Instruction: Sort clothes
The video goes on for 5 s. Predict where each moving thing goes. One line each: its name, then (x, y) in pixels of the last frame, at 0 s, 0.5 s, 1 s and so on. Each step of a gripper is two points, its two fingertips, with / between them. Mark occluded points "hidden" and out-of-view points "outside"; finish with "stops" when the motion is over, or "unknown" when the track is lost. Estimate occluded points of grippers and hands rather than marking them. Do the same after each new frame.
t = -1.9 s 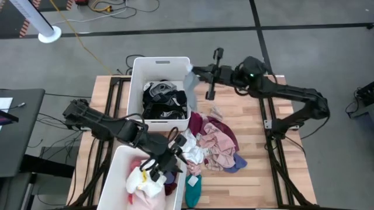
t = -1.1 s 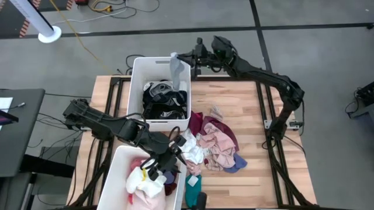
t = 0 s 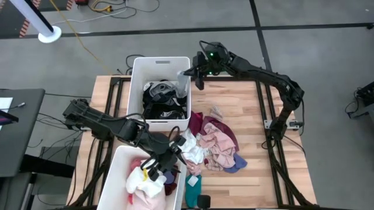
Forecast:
light gray sock: (182, 85) (182, 98) stops
robot's left gripper: (186, 165)/(181, 172) (187, 166)/(182, 173) (193, 167)/(188, 174) (204, 156)/(200, 163) (210, 155)/(205, 162) (205, 161)/(200, 167) stops
robot's right gripper: (184, 74)/(184, 74) (184, 83)/(185, 78) (199, 83)/(199, 76) (227, 111)/(225, 104) (238, 135)/(237, 128) (237, 149)/(236, 143) (223, 143)/(224, 137) (219, 141)/(220, 135) (219, 142)/(220, 142) stops

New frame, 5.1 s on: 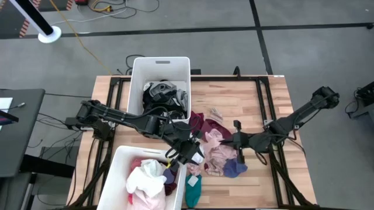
small pink garment: (217, 145) (219, 147) (219, 147) (218, 146) (217, 144) (210, 144) (203, 143) (188, 147) (166, 158) (163, 164) (159, 170)
robot's left gripper: (203, 158)/(199, 165) (209, 148)/(205, 155) (213, 139)/(211, 146) (214, 132)/(213, 141) (214, 135)/(214, 135) (215, 135)/(215, 135) (211, 133)/(211, 133) (191, 135)/(191, 135) (164, 154)/(164, 154) (153, 165)/(153, 165) (152, 171)/(152, 171)
robot's right gripper: (220, 143)/(220, 143) (219, 142)/(219, 142) (218, 141)/(218, 141) (217, 138)/(217, 138) (218, 142)/(218, 142) (220, 147)/(220, 143) (222, 149)/(221, 142) (223, 151)/(222, 144) (224, 152)/(223, 145) (226, 156)/(225, 149) (226, 156)/(225, 149)

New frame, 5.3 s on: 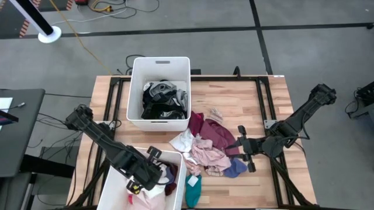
robot's left gripper: (152, 172)/(152, 172) (153, 173)/(153, 173) (155, 175)/(154, 178) (156, 175)/(151, 185) (157, 178)/(150, 188) (161, 176)/(154, 187) (164, 170)/(158, 180) (164, 169)/(158, 179) (164, 166)/(158, 176) (168, 162)/(164, 172) (181, 149)/(178, 161)
robot's right gripper: (226, 156)/(225, 149) (226, 156)/(225, 149) (226, 156)/(225, 148) (223, 157)/(222, 150) (212, 161)/(212, 150) (205, 162)/(206, 151) (202, 158)/(202, 153) (203, 156)/(203, 155) (209, 151)/(209, 151) (214, 147)/(214, 147) (219, 150)/(219, 150)

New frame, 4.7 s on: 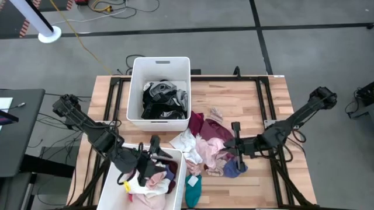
large pink garment: (210, 152) (212, 152) (214, 152) (215, 151) (210, 149) (204, 151) (202, 151) (193, 145) (183, 139) (171, 144) (157, 157)
robot's left gripper: (173, 158)/(169, 168) (186, 147)/(183, 160) (201, 143)/(199, 156) (208, 133)/(206, 152) (209, 131)/(206, 151) (208, 136)/(206, 149) (206, 148)/(206, 148) (199, 142)/(199, 142) (186, 136)/(186, 136) (176, 121)/(176, 121) (166, 141)/(166, 141)
robot's right gripper: (215, 149)/(215, 148) (220, 149)/(220, 149) (222, 146)/(222, 146) (221, 146)/(221, 145) (208, 141)/(208, 141) (193, 144)/(193, 144) (196, 145)/(196, 144) (206, 147)/(205, 142) (213, 151)/(211, 140) (220, 153)/(217, 144) (225, 156)/(222, 147)

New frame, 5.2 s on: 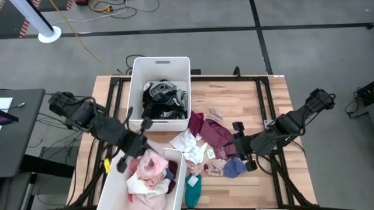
large pink garment: (152, 162) (152, 168) (152, 172) (153, 172) (155, 172) (156, 172) (152, 172) stops
robot's left gripper: (159, 154)/(159, 154) (154, 162)/(154, 162) (153, 166)/(153, 167) (154, 172)/(154, 172) (157, 166)/(157, 166) (160, 161)/(160, 161) (157, 179)/(157, 179) (157, 179)/(157, 179) (158, 174)/(156, 177) (159, 172)/(153, 180) (154, 176)/(148, 184)
robot's right gripper: (226, 155)/(224, 146) (227, 155)/(225, 146) (228, 154)/(226, 145) (228, 154)/(227, 145) (228, 154)/(227, 145) (229, 153)/(227, 144) (227, 151)/(226, 143) (226, 151)/(225, 143) (226, 151)/(225, 142) (225, 149)/(224, 141) (224, 146)/(224, 138)

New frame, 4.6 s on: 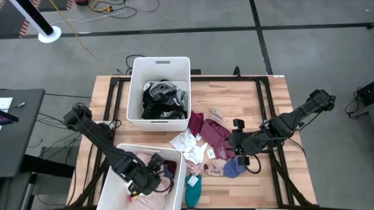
mauve garment: (219, 139) (219, 139) (219, 139) (219, 139) (219, 139) (217, 138) (214, 138) (211, 138) (207, 139) (204, 141) (201, 144)
robot's left gripper: (159, 173)/(152, 181) (154, 174)/(148, 183) (155, 175)/(150, 184) (145, 162)/(141, 173) (142, 155)/(138, 166) (143, 162)/(139, 173) (144, 163)/(140, 174) (144, 163)/(140, 174) (147, 167)/(143, 177) (148, 166)/(144, 176) (148, 164)/(145, 175)
robot's right gripper: (225, 149)/(224, 140) (224, 145)/(224, 137) (221, 143)/(222, 136) (219, 143)/(221, 137) (220, 142)/(222, 136) (218, 142)/(221, 137) (216, 143)/(216, 143) (213, 141)/(213, 141) (211, 137)/(211, 137) (206, 138)/(206, 137) (206, 141)/(206, 141)

